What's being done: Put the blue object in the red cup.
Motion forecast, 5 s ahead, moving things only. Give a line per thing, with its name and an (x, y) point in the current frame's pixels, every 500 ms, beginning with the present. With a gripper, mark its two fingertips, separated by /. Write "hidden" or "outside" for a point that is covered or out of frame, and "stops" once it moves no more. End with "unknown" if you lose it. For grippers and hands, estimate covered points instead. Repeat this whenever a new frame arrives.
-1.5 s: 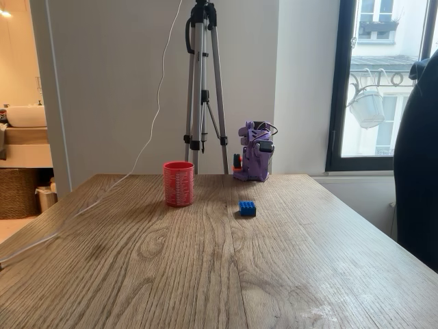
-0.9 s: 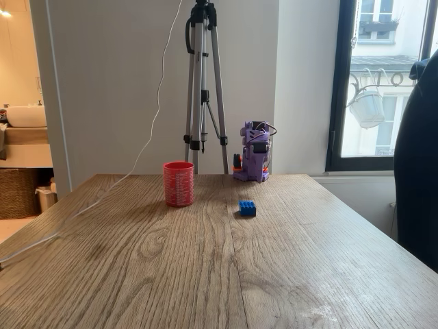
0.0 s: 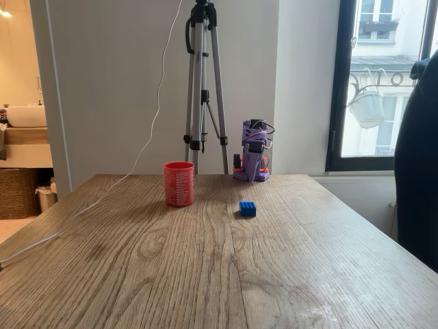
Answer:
blue toy brick: (248, 208) (248, 208) (248, 208) (248, 208) (248, 208) (248, 208) (248, 208) (248, 208) (246, 204) (235, 180) (225, 156)
purple gripper: (251, 182)/(251, 180) (250, 173)/(250, 172) (248, 165)/(248, 164) (255, 181)/(255, 179) (259, 193)/(259, 191) (257, 192)/(255, 191) (255, 193)/(251, 192) (255, 204)/(247, 200) (252, 207)/(243, 203) (238, 181)/(235, 180) (223, 155)/(227, 158)

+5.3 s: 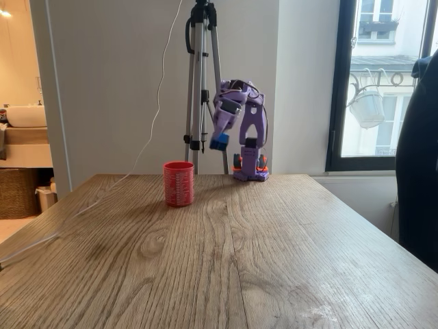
blue toy brick: (219, 142) (181, 142) (183, 148) (184, 154) (185, 159) hidden hidden hidden hidden hidden hidden
purple gripper: (215, 140)/(222, 145) (174, 141)/(184, 145) (176, 146)/(185, 151) (178, 152)/(186, 157) (178, 154)/(186, 161) (171, 139)/(180, 161) (165, 124)/(174, 160) (186, 127)/(193, 151) (207, 130)/(212, 142) (229, 133)/(231, 133) (276, 108)/(275, 110)

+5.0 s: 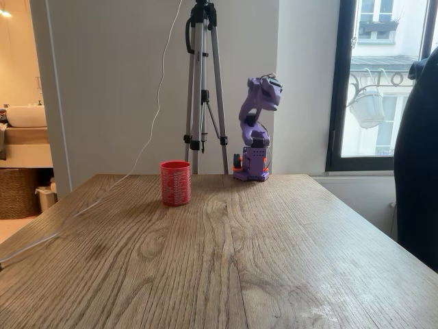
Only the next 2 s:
purple gripper: (276, 108)/(275, 110) (267, 149)/(266, 149) (260, 182)/(259, 180) stops

